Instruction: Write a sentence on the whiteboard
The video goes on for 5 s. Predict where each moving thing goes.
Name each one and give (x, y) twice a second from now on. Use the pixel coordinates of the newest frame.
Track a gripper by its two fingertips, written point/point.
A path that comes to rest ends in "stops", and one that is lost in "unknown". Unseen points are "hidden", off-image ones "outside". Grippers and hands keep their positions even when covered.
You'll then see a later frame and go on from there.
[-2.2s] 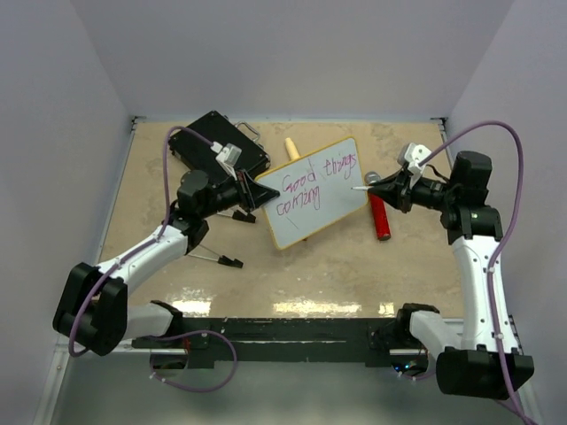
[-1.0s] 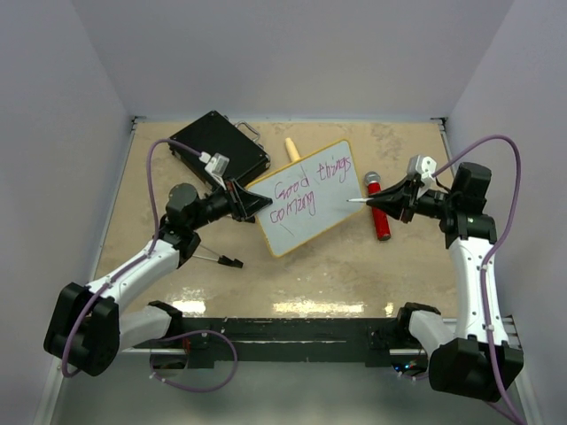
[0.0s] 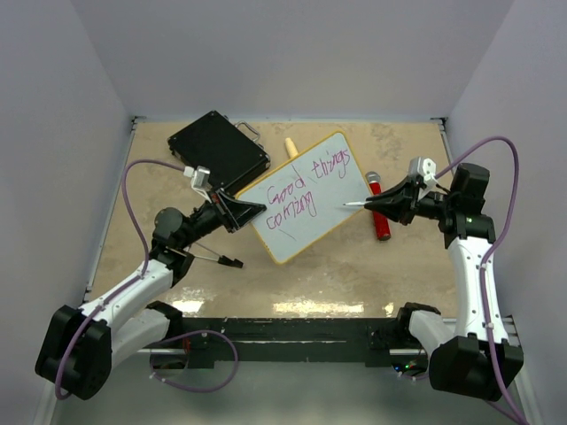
yellow-framed whiteboard: (305, 197) (304, 201) (304, 208) (307, 213) (307, 212) (307, 214) (308, 215) stops
white marker pen: (361, 204) (363, 202) (365, 201) (357, 205) (349, 208) (352, 206) (350, 208) (348, 204) (348, 197) (342, 199) (345, 204)
robot's left gripper: (264, 204)/(265, 205) (265, 207)/(265, 207) (267, 216)/(268, 216) (272, 215)/(272, 215) (272, 213)/(272, 213) (271, 216)/(271, 216) stops
robot's right gripper: (366, 202)/(367, 199) (366, 202)/(367, 199) (375, 195)/(376, 192) (357, 201)/(358, 198) (348, 209)/(349, 205) (352, 205)/(354, 202) (351, 207)/(352, 204) (346, 203)/(347, 200) (346, 197)/(347, 194) (339, 200)/(340, 197) (343, 203)/(344, 200)

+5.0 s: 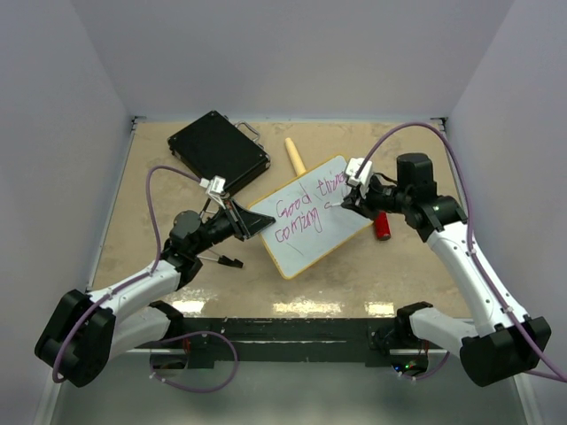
white marker pen: (345, 204) (342, 209) (345, 207) (349, 204) (351, 209) (349, 198) (351, 205) (350, 196) (352, 201) (353, 203) (357, 195)
robot's right gripper: (343, 203)/(344, 200) (341, 213)/(342, 210) (348, 200)/(349, 197) (347, 201)/(349, 198) (349, 209)/(350, 206) (347, 197)/(348, 194) (349, 205)/(350, 202) (347, 197)/(349, 194) (350, 197)/(351, 194) (350, 203)/(351, 200) (357, 193)/(359, 190)

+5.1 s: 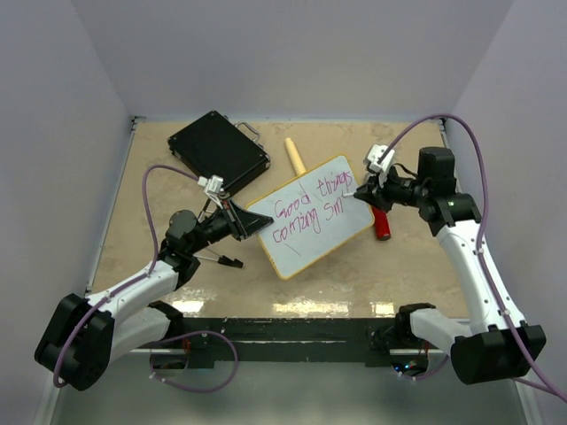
white marker pen: (358, 193) (356, 191) (357, 196) (358, 196) (359, 196) (360, 198) (361, 201) (363, 196) (363, 192) (369, 190) (359, 195)

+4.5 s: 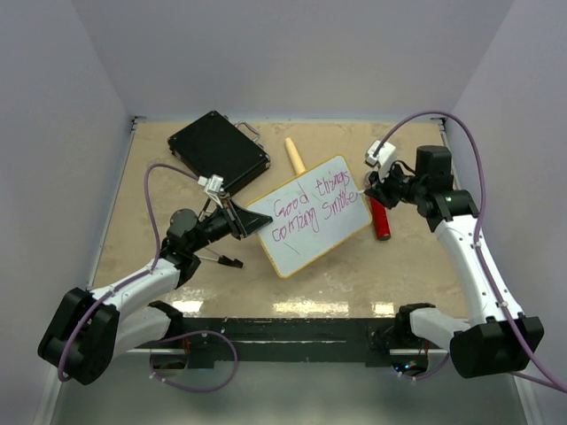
yellow-framed whiteboard: (308, 216) (308, 219) (299, 216) (276, 202) (244, 195) (222, 201) (214, 208) (214, 210) (215, 208) (215, 209) (212, 212)
white marker pen: (369, 189) (359, 195) (359, 195) (359, 198) stops
robot's left gripper: (271, 217)/(271, 217) (271, 219)/(271, 219) (268, 217)/(268, 218) (248, 207)/(249, 207) (220, 206)/(221, 206) (202, 217)/(203, 217) (200, 225)/(201, 225) (197, 228)/(198, 227) (196, 226)/(199, 226) (193, 227)/(201, 226) (183, 228)/(207, 226)
robot's right gripper: (367, 190)/(369, 188) (355, 196)/(356, 193) (360, 193)/(362, 190) (360, 197)/(361, 194) stops

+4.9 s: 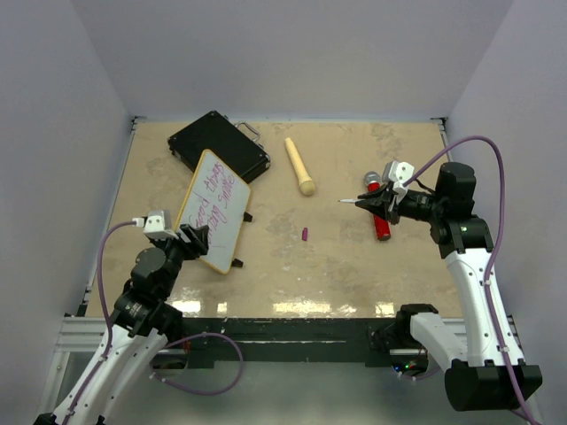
yellow-framed whiteboard: (213, 212) (210, 217) (206, 221) stops
robot's left gripper: (185, 227)/(206, 226) (174, 226)/(203, 222) (161, 221)/(193, 215) (205, 207)/(233, 211) (274, 230)/(297, 237) (298, 232)/(307, 235) (300, 233)/(307, 235) (296, 231)/(300, 233) (290, 229)/(296, 234) stops

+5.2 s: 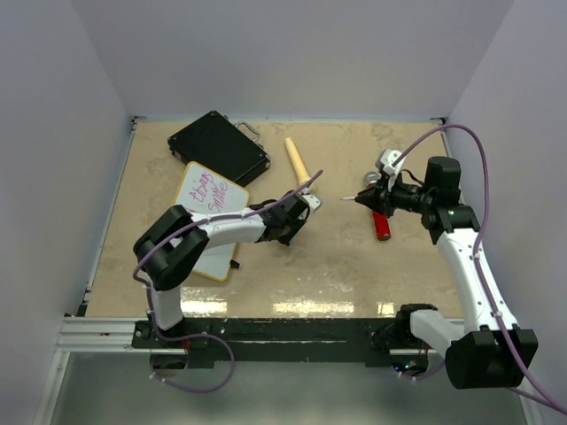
white marker pen: (358, 197) (345, 206) (329, 224) (323, 230) (319, 234) stops
magenta marker cap: hidden hidden (294, 238) (297, 239) (300, 240) (300, 241) (301, 242) (304, 240) hidden (305, 237) (310, 240)
robot's left gripper: (286, 233)/(288, 235) (286, 235)/(287, 237) (289, 238)/(291, 241) (295, 237)/(296, 240) (296, 240)/(297, 243) (297, 241)/(298, 245) (297, 241)/(298, 245) (307, 239)/(308, 242) (307, 235)/(308, 238) (311, 218)/(315, 230) (271, 196)/(291, 223)
robot's right gripper: (357, 197)/(359, 194) (343, 206)/(344, 203) (327, 224)/(327, 221) (321, 231)/(321, 228) (321, 231)/(321, 228) (321, 231)/(321, 228) (318, 233)/(318, 231) (317, 233)/(317, 231) (312, 231)/(312, 228) (314, 228)/(314, 226) (317, 232)/(318, 229)

